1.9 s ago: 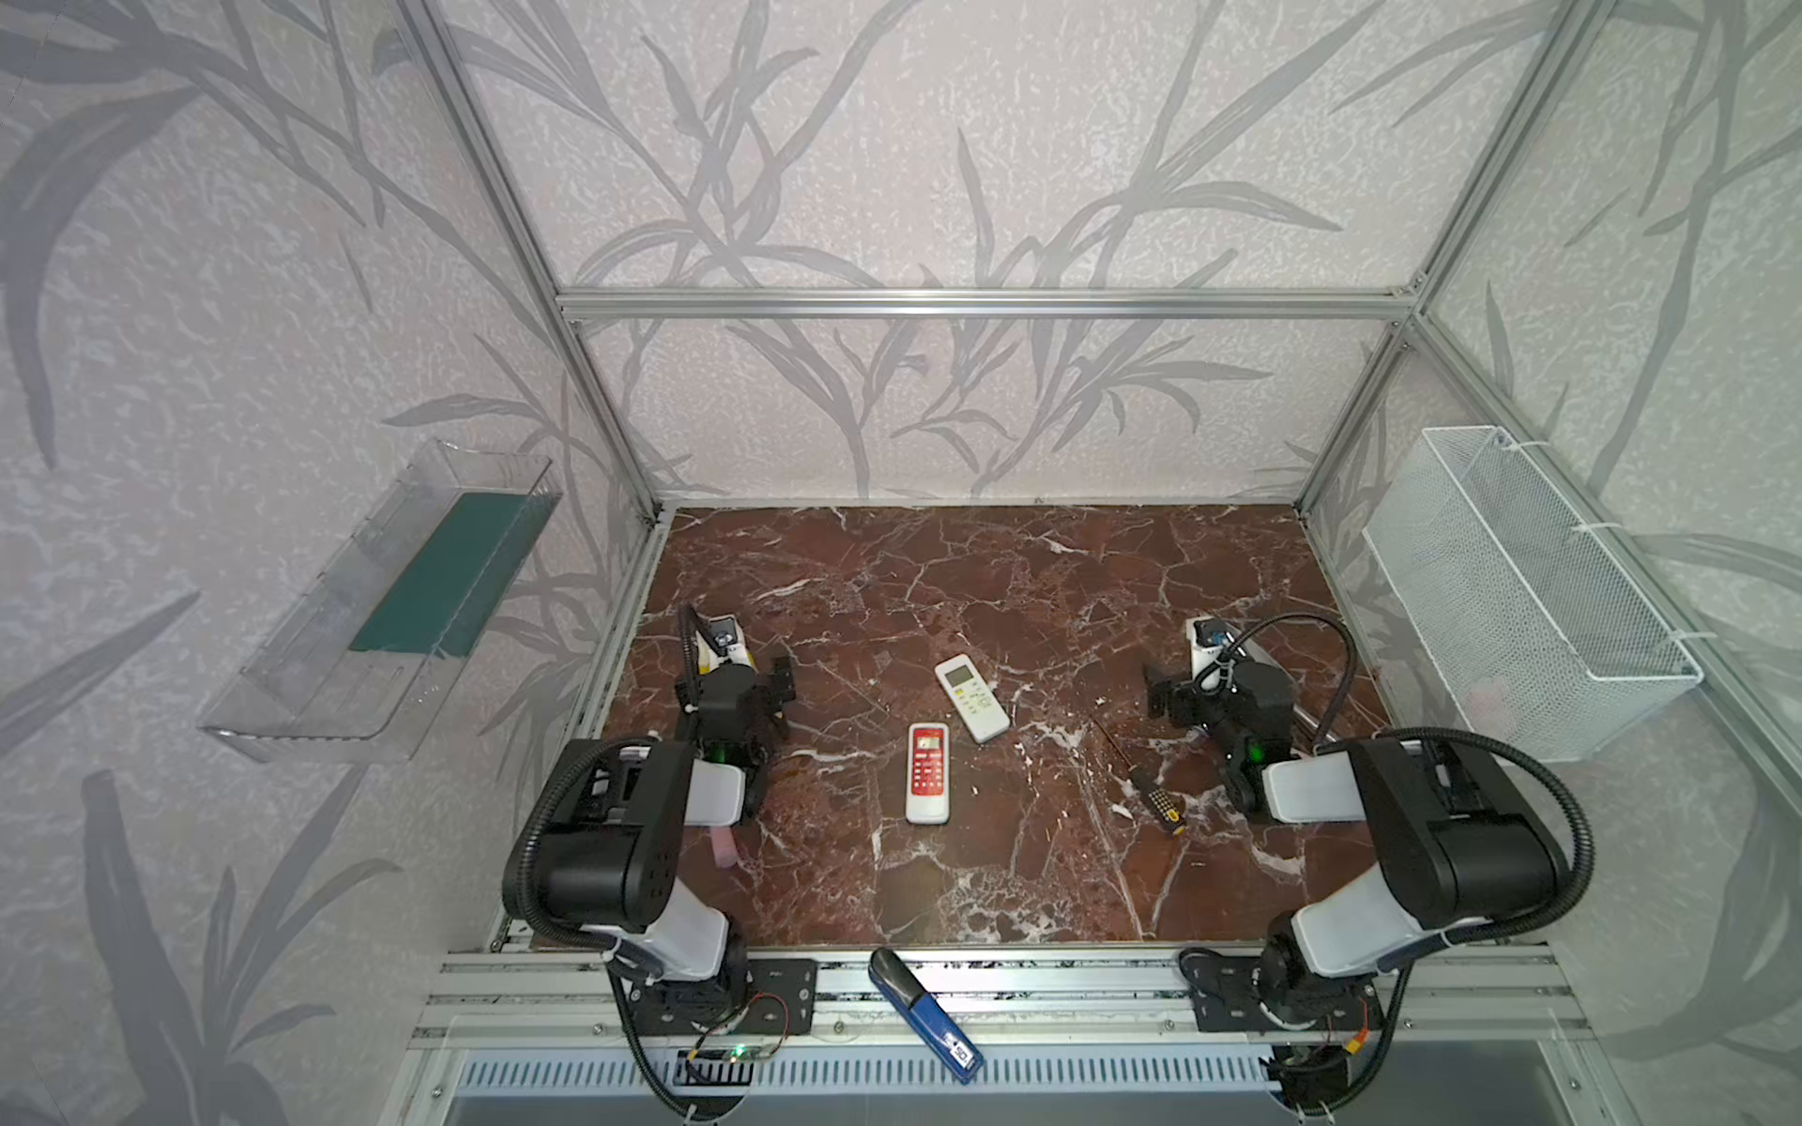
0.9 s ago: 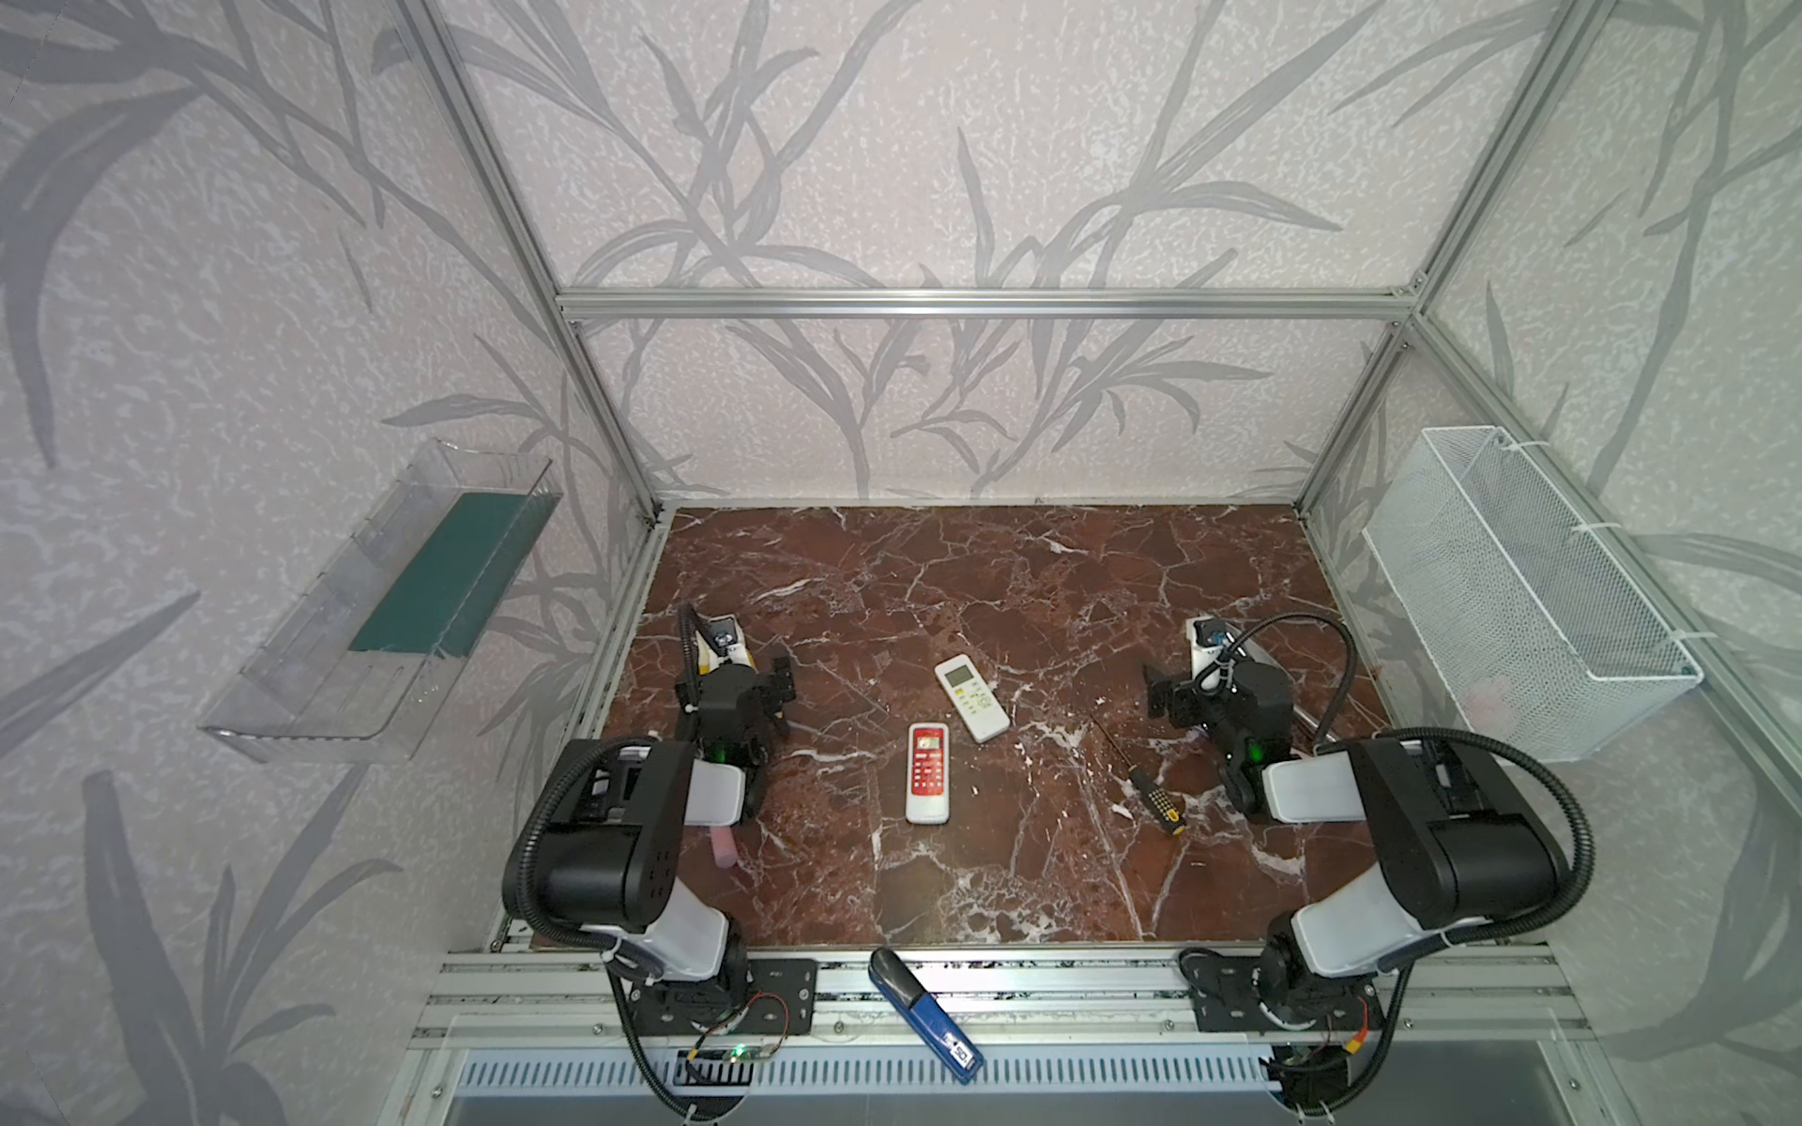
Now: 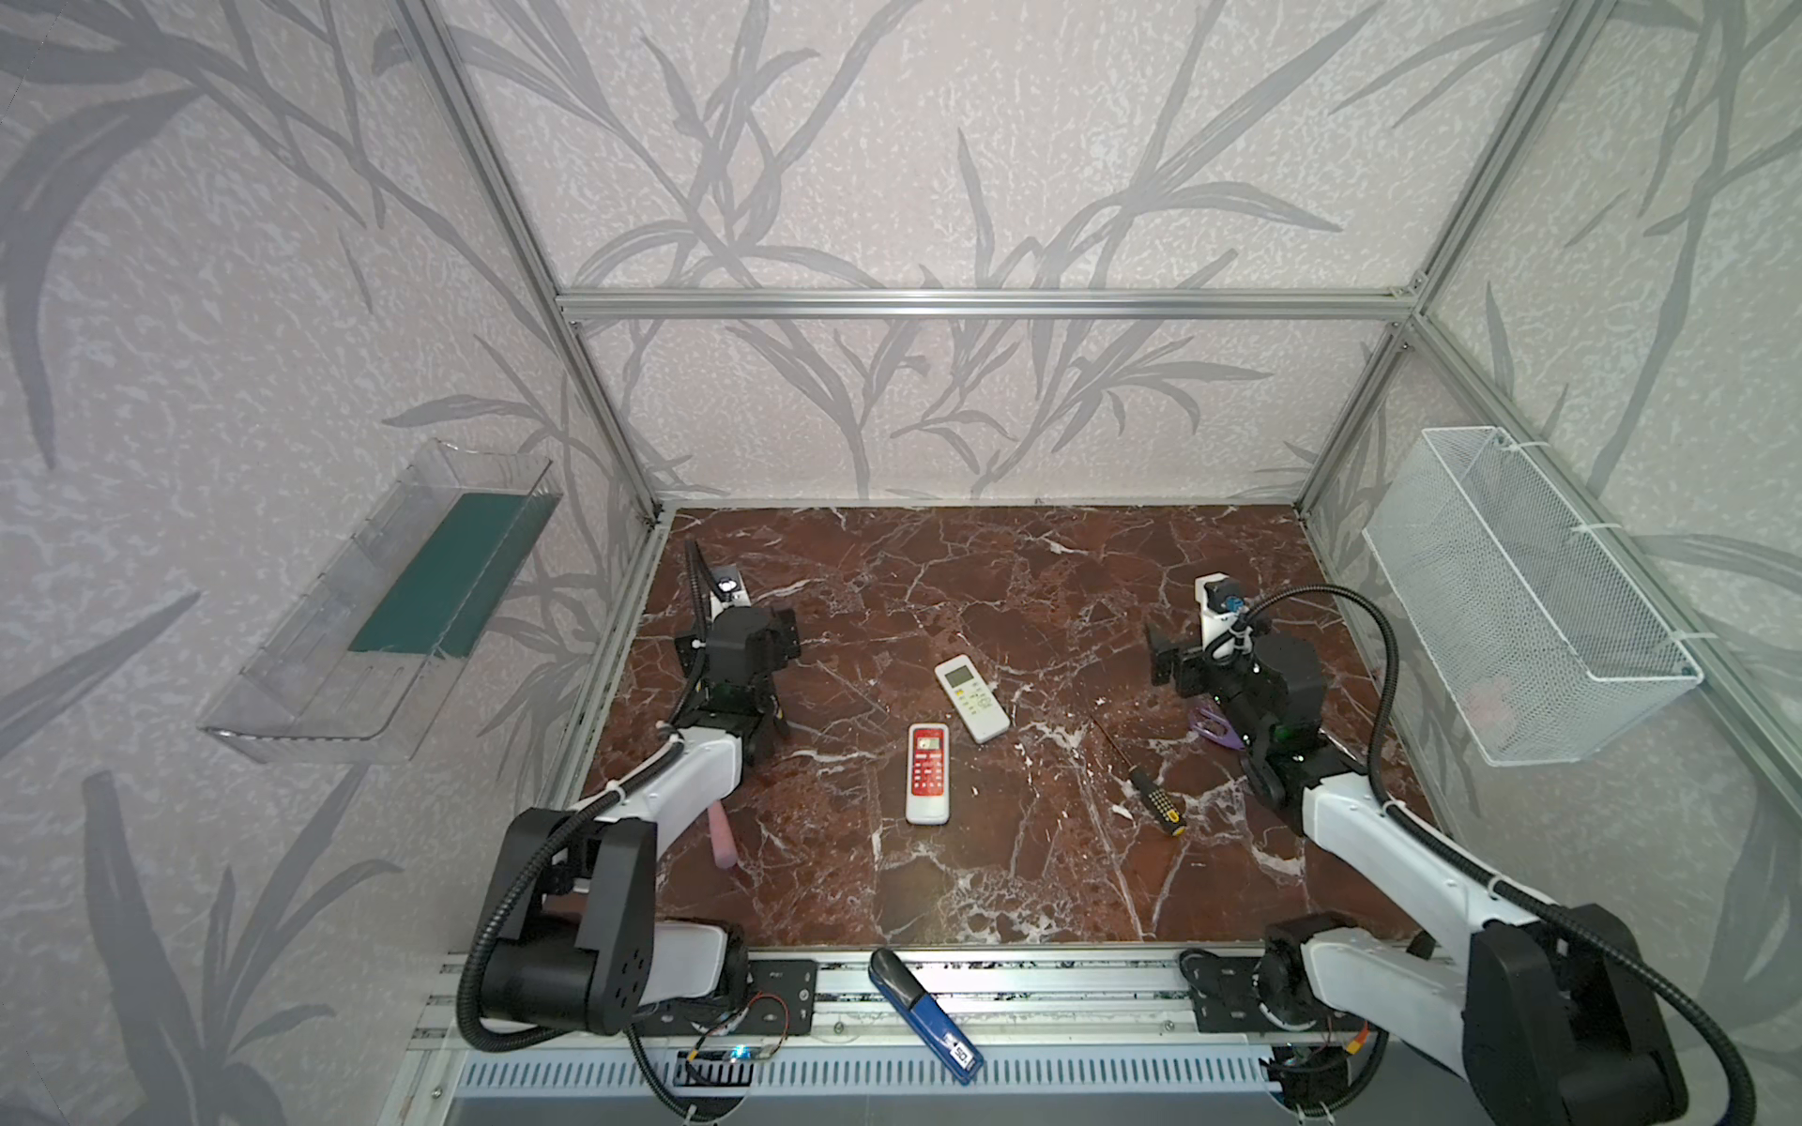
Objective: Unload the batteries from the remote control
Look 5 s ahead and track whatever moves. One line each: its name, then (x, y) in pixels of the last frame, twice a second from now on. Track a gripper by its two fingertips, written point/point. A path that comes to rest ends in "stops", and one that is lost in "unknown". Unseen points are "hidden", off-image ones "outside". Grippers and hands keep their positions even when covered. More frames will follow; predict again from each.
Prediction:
red and white remote control: (926, 771) (926, 771) (926, 771) (926, 771) (927, 771) (933, 763) (963, 723) (974, 698) (977, 677) stops
robot's left gripper: (698, 623)/(770, 608) (783, 666)/(854, 652) (860, 687)/(929, 674) (893, 744)/(958, 738) (895, 758)/(952, 754) (914, 752)/(949, 749) (947, 704)/(981, 698) (960, 671)/(992, 663) (960, 663)/(991, 654) (925, 648)/(985, 626) (878, 662)/(937, 632)
robot's right gripper: (1145, 624)/(1217, 606) (1094, 676)/(1161, 659) (1092, 701)/(1160, 692) (1088, 712)/(1155, 702) (1085, 718)/(1151, 707) (1076, 718)/(1139, 705) (1040, 733)/(1084, 716) (978, 729)/(1009, 713) (976, 714)/(985, 710) (987, 702)/(997, 694) (990, 688)/(998, 676)

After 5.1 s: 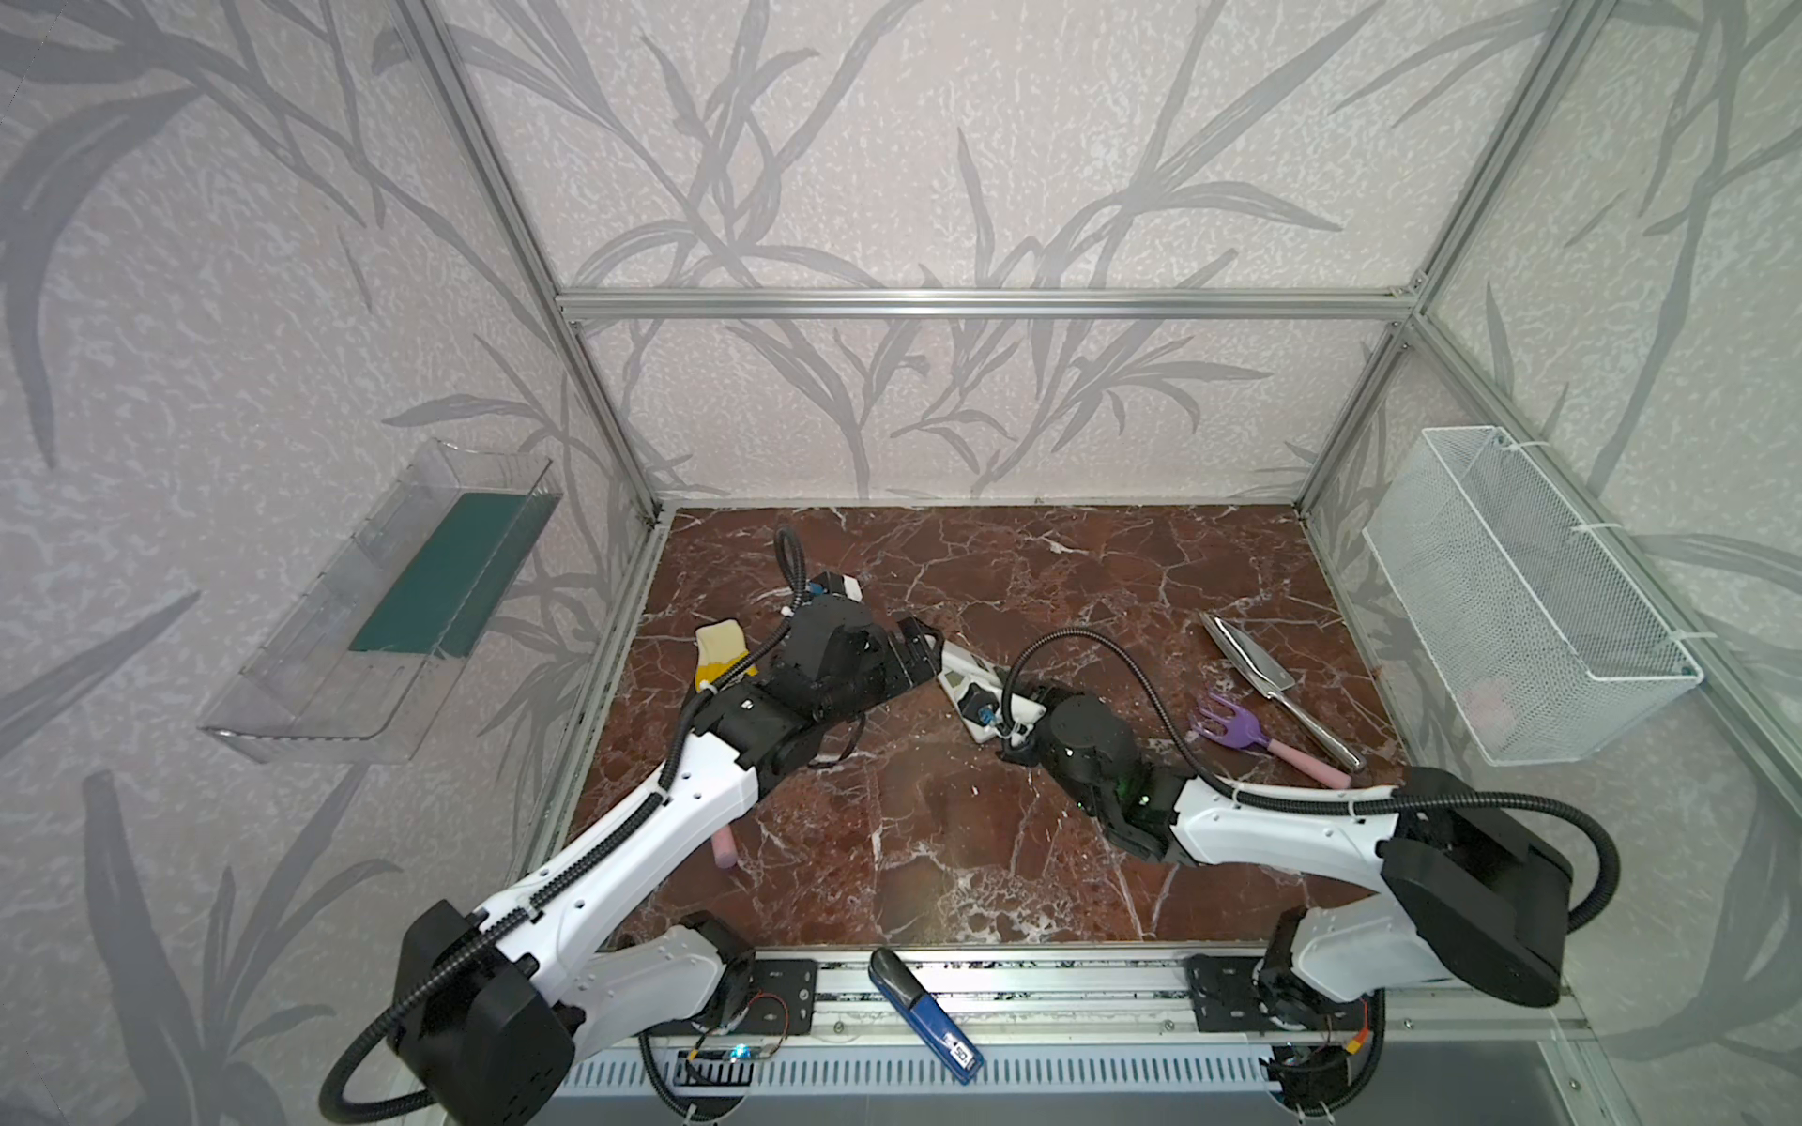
red and white remote control: (977, 673) (966, 667) (960, 662) (952, 670) (941, 667) (957, 658) (972, 647) (974, 632) stops
small white battery cover: hidden (994, 684) (994, 676) (983, 684) (972, 681) (991, 672) (1009, 660) (1014, 643) stops
robot's left gripper: (881, 666)/(939, 636) (910, 660)/(953, 632) (929, 643)/(943, 633) (926, 651)/(933, 645) (920, 651)/(926, 647) (929, 637)/(935, 634) (950, 629)/(953, 625) stops
robot's right gripper: (988, 681)/(997, 669) (982, 669)/(989, 658) (976, 666)/(983, 656) (958, 693)/(1001, 641) (1005, 696)/(1064, 650) (1006, 675)/(1046, 668) (1006, 656)/(1026, 659) (1005, 640)/(1015, 643) stops

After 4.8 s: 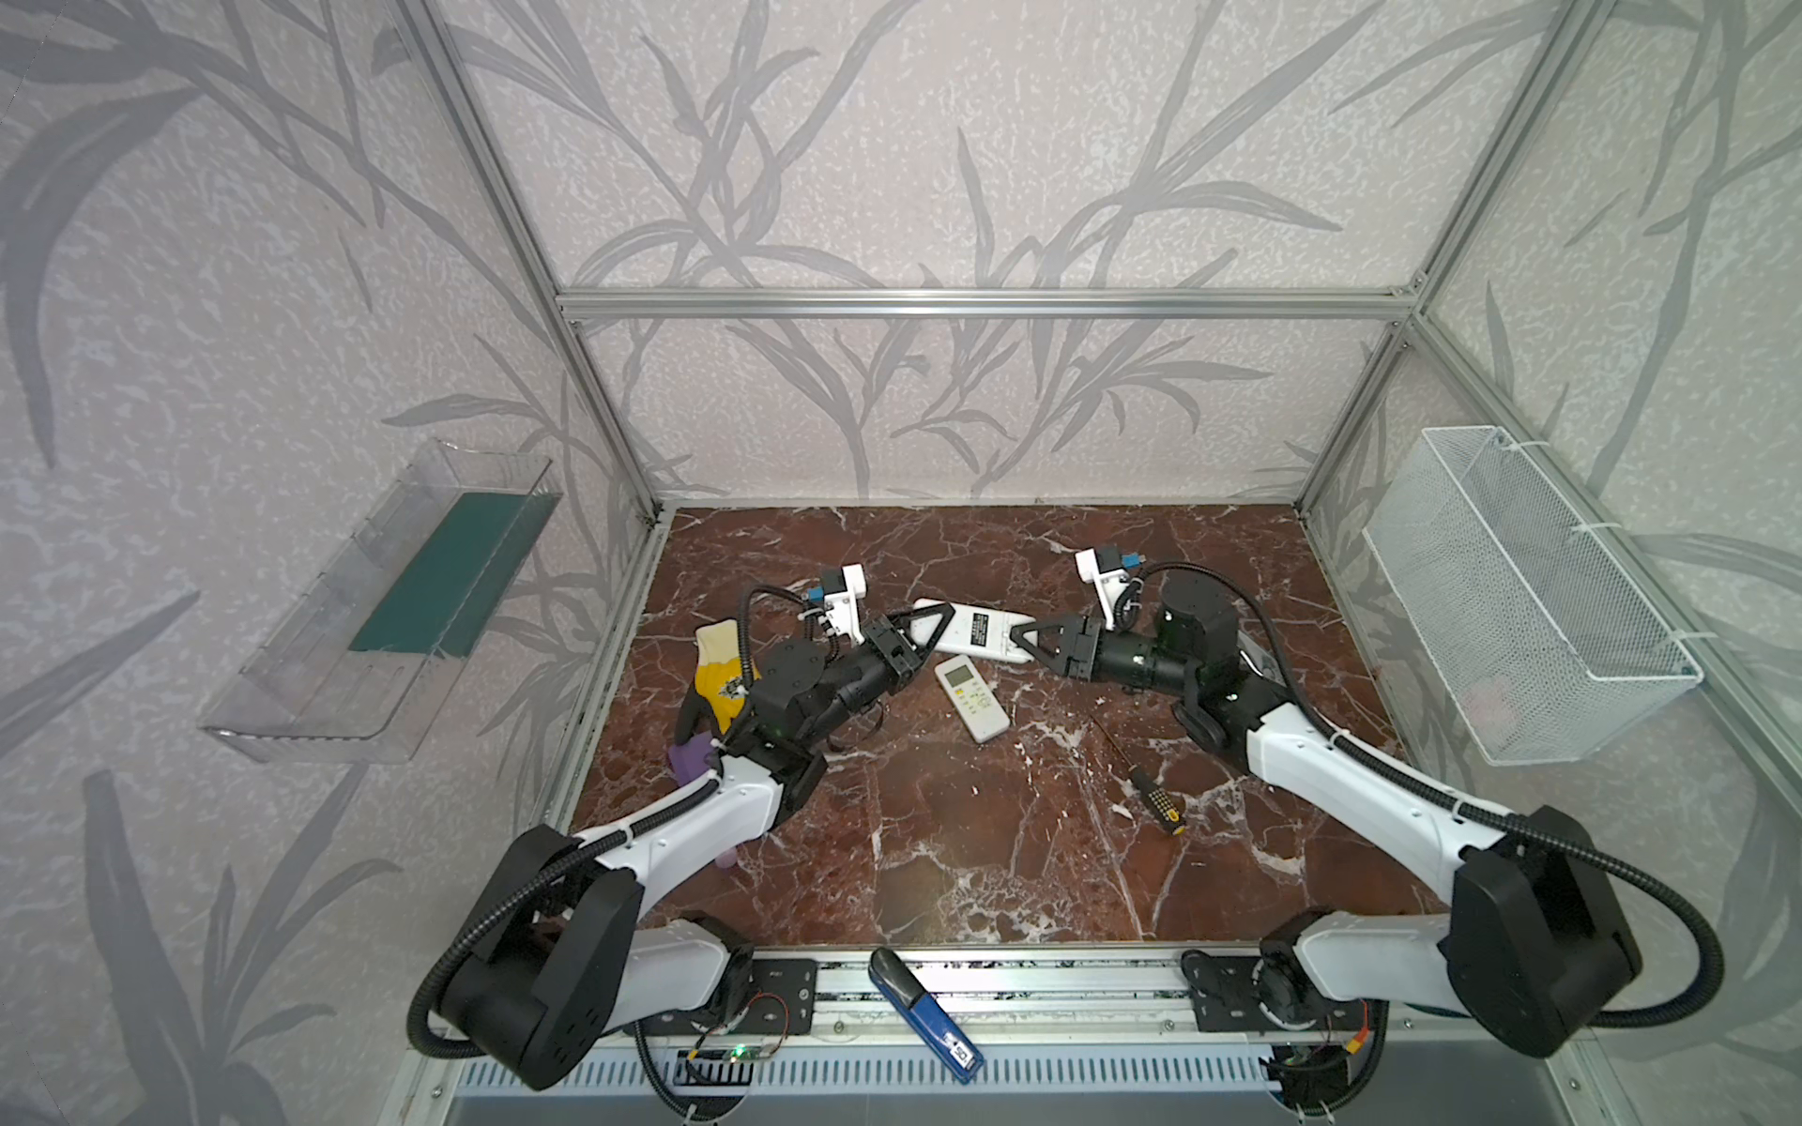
red and white remote control: (971, 631) (973, 631) (975, 633) (976, 636) (962, 640) (948, 659) (941, 672) (938, 676) (939, 687) (942, 707) (943, 711)
small white battery cover: (1014, 639) (1019, 639) (1029, 640) (1039, 640) (1053, 620) hidden hidden hidden hidden (1104, 681) (1104, 681)
robot's left gripper: (950, 614)/(952, 610) (950, 614)/(952, 610) (949, 613)/(951, 609) (951, 618)/(953, 614) (942, 620)/(945, 616) (929, 644)/(934, 640) (922, 655)/(927, 651) (919, 662)/(924, 658) (918, 666)/(924, 662) (918, 686)/(924, 683) (923, 690)/(929, 688)
robot's right gripper: (1012, 632)/(1023, 634) (1014, 634)/(1026, 636) (1023, 632)/(1028, 633) (1024, 631)/(1026, 632) (1024, 626)/(1026, 626) (1089, 619)/(1093, 619) (1107, 661)/(1111, 661) (1094, 667)/(1106, 667) (1069, 664)/(1101, 662) (992, 694)/(1016, 654) (937, 746)/(951, 688)

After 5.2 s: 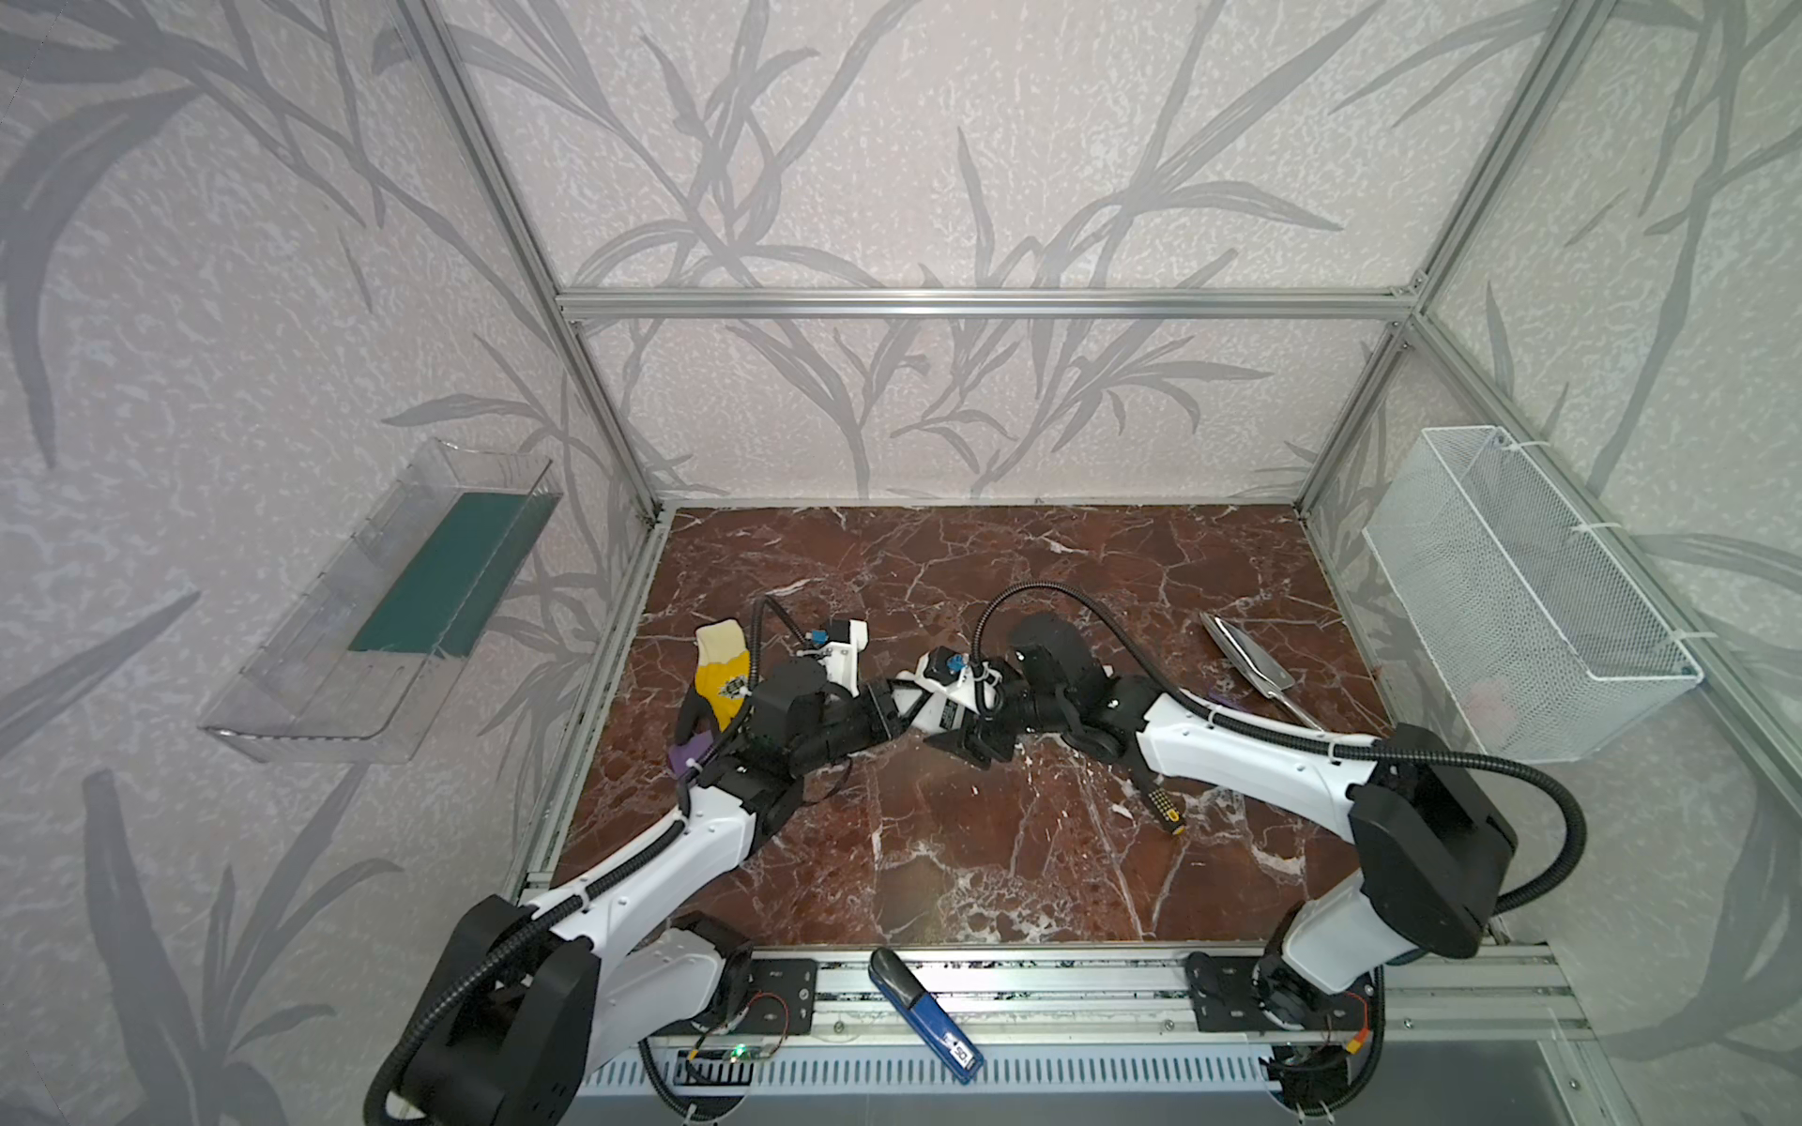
red and white remote control: (943, 709) (943, 704) (953, 716) (971, 746) (977, 774) (977, 788) (974, 788) (974, 791) (979, 793) stops
robot's left gripper: (924, 691)/(930, 688) (925, 680)/(931, 678) (919, 682)/(934, 675) (870, 692)/(916, 668) (838, 692)/(888, 665) (834, 692)/(884, 665) stops
robot's right gripper: (926, 741)/(941, 685) (924, 728)/(939, 682) (931, 728)/(943, 686) (967, 768)/(975, 726) (983, 807)/(992, 768) (974, 813)/(980, 773) (974, 816)/(978, 776) (978, 819)/(977, 775) (978, 828)/(982, 778) (987, 838)/(1007, 792) (968, 819)/(1000, 777)

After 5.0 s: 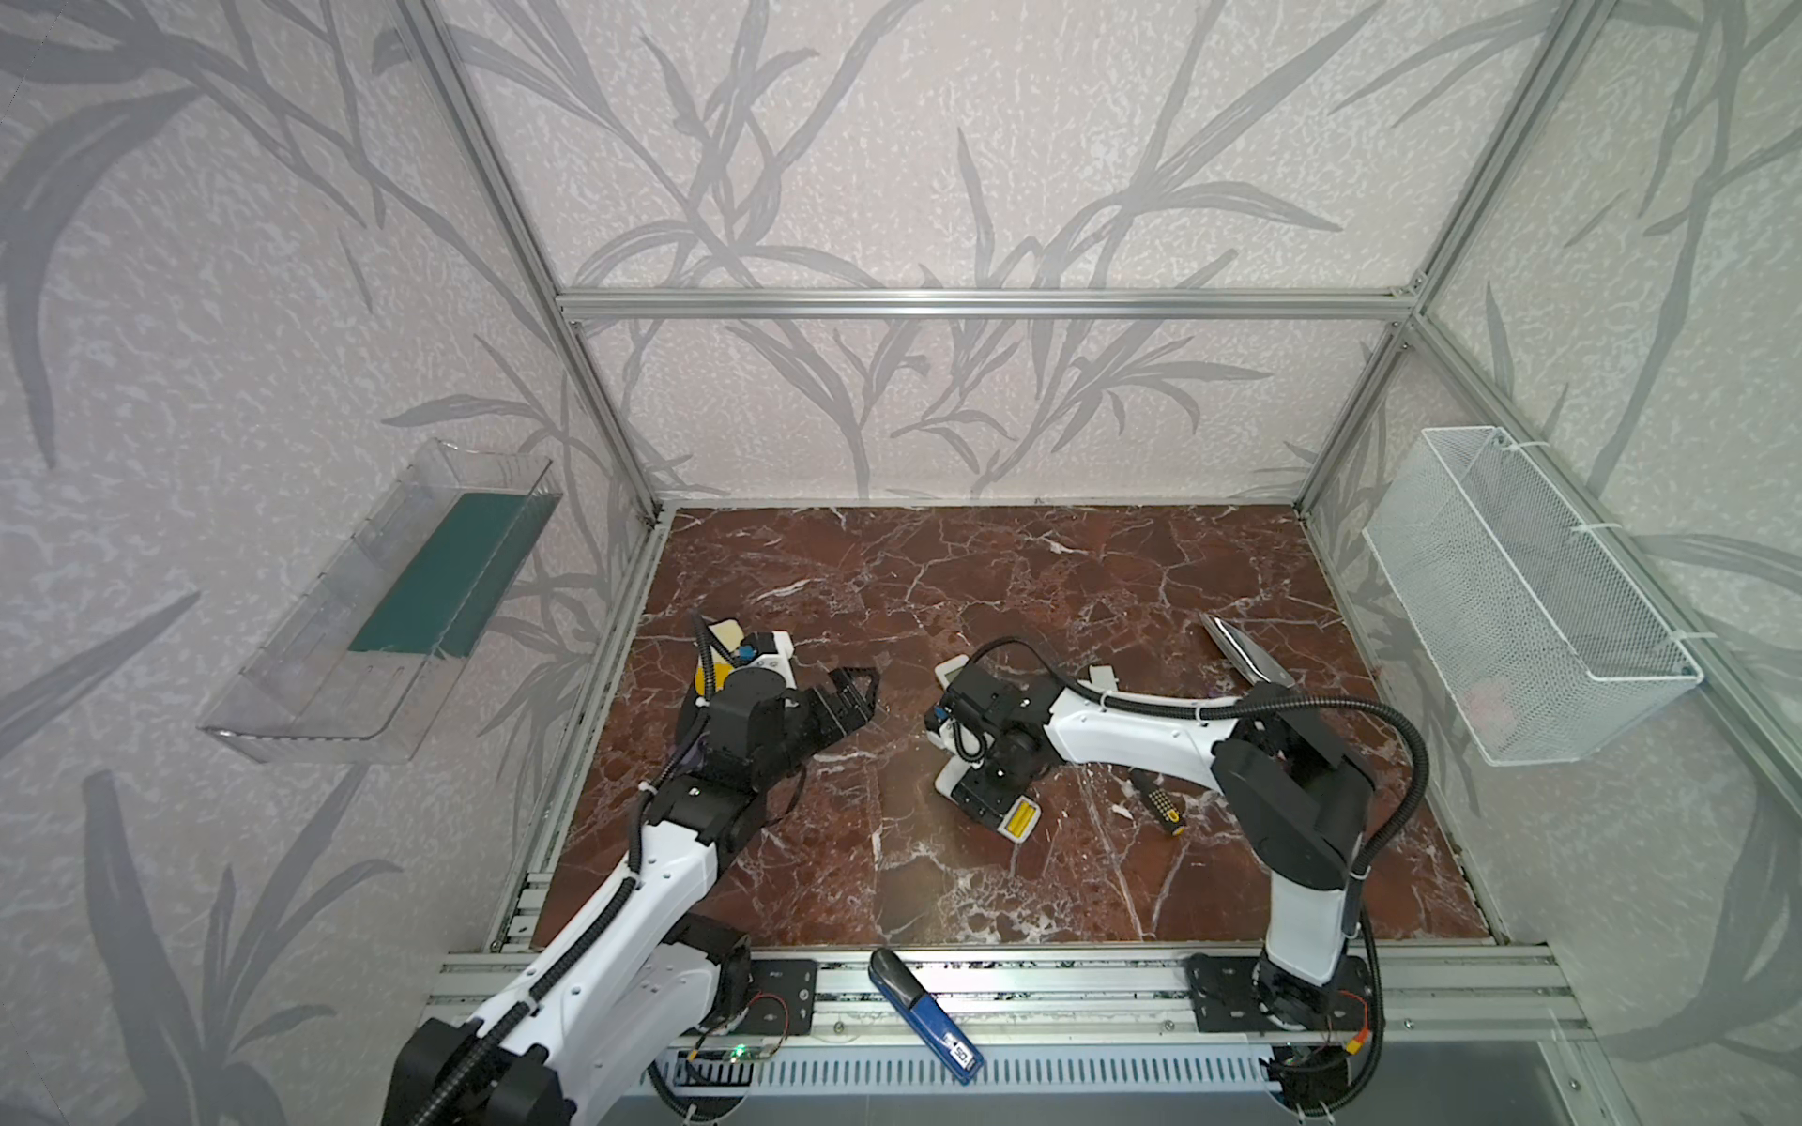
black and yellow screwdriver: (1149, 791) (1149, 791) (1149, 791) (1149, 791) (1149, 791) (1149, 791) (1144, 793) (1114, 781) (1058, 761) (1008, 749) (994, 738)
robot's left gripper: (826, 702)/(874, 673) (825, 704)/(873, 674) (826, 706)/(874, 676) (836, 703)/(886, 675) (848, 700)/(896, 675) (852, 698)/(899, 674) (854, 696)/(901, 671) (862, 698)/(907, 674) (907, 698)/(948, 681) (933, 676)/(963, 661) (954, 660)/(958, 658)
robot's right gripper: (968, 819)/(1000, 777) (952, 787)/(992, 749) (972, 749)/(1016, 718) (1018, 727)/(1065, 699) (1117, 756)/(1163, 741) (1136, 815)/(1181, 810) (1140, 818)/(1159, 816) (1113, 824)/(1131, 818) (1045, 772)/(1060, 759) (1018, 775)/(1031, 760) (996, 763)/(1010, 748)

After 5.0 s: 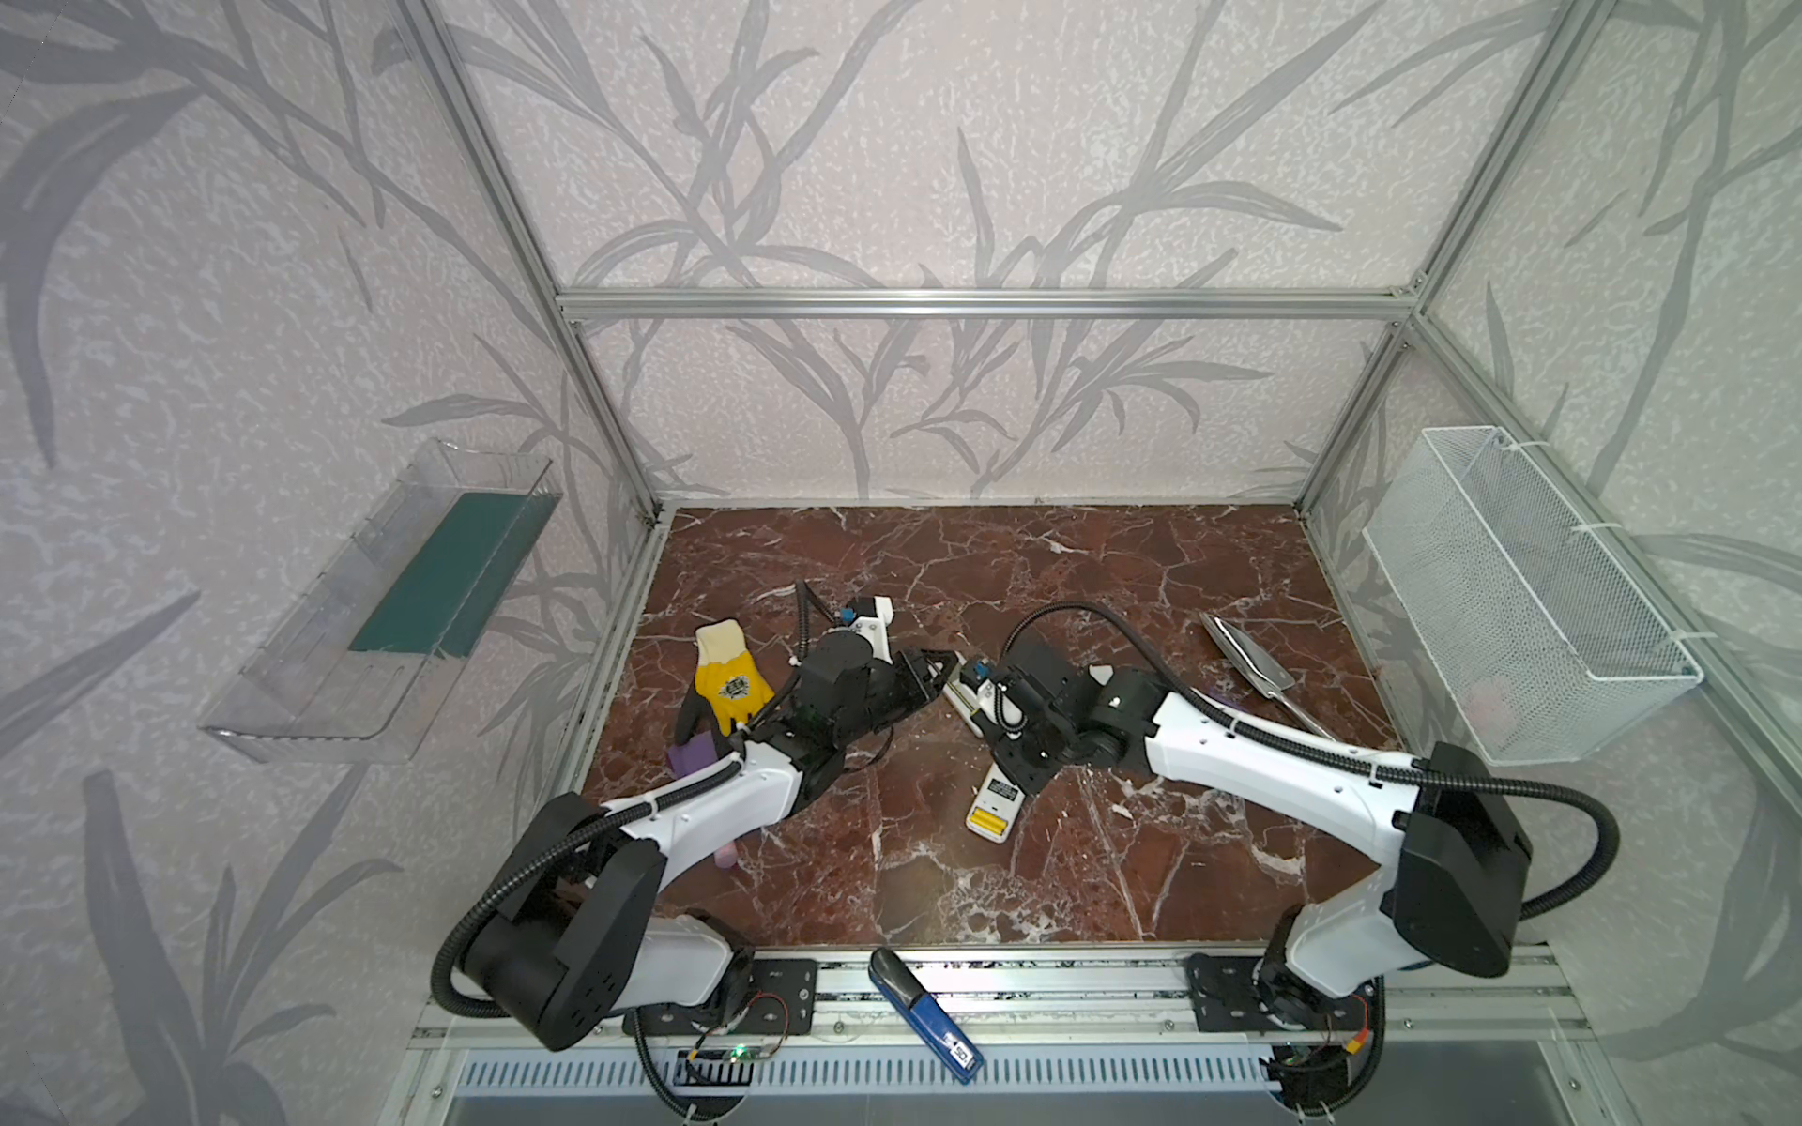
black and yellow screwdriver: (994, 738) (994, 723) (989, 700) (993, 693) (991, 690) (989, 687) (986, 682) (988, 697) (1039, 731) (1105, 757) (1157, 746)
robot's left gripper: (954, 660)/(958, 658) (952, 645)/(952, 644) (929, 634)/(929, 633) (928, 629)/(928, 628) (926, 630)/(926, 629) (924, 629)/(924, 628) (922, 628)/(922, 627) (914, 653)/(926, 618) (895, 649)/(942, 623) (934, 710)/(993, 706) (977, 751)/(1040, 764)
robot's right gripper: (996, 763)/(1010, 748) (998, 751)/(1014, 730) (1001, 719)/(1028, 678) (1005, 722)/(1024, 679) (999, 716)/(1015, 680) (997, 708)/(1011, 676) (994, 706)/(1004, 684) (1001, 716)/(1009, 696) (1054, 747)/(1064, 728) (1115, 754)/(1132, 738) (1155, 728)/(1176, 718)

